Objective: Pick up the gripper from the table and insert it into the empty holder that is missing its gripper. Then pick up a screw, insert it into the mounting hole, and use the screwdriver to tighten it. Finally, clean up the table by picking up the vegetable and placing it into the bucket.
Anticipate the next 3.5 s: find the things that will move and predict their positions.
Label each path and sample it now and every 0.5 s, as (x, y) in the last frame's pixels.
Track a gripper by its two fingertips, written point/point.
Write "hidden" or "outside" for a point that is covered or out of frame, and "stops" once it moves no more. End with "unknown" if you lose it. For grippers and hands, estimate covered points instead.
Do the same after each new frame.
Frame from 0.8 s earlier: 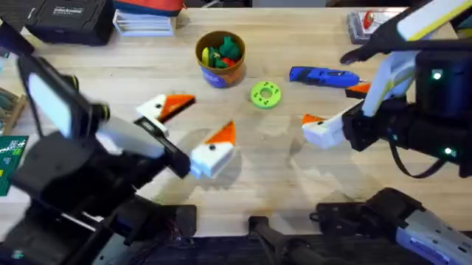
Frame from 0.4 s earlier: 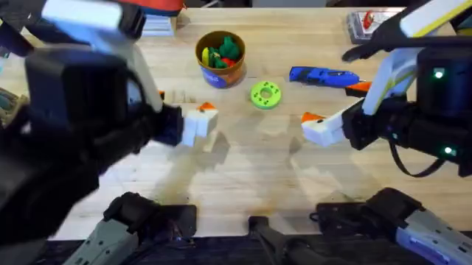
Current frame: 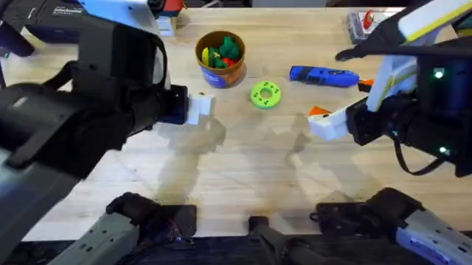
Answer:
green toy cucumber: hidden (150, 108) (151, 108) (152, 107) (179, 54) (218, 40) (229, 56) (231, 57)
left gripper: (162, 90)/(203, 96) (145, 99)/(183, 105) (141, 104)/(170, 108) (145, 106)/(160, 108) (172, 52)/(187, 55) (208, 37)/(227, 40) (204, 35)/(236, 39) (198, 18)/(235, 23)
right gripper: (313, 108)/(358, 85) (313, 105)/(359, 81) (313, 103)/(359, 79) (313, 103)/(359, 79) (312, 96)/(359, 73) (312, 93)/(359, 71) (314, 93)/(362, 70) (316, 93)/(365, 70)

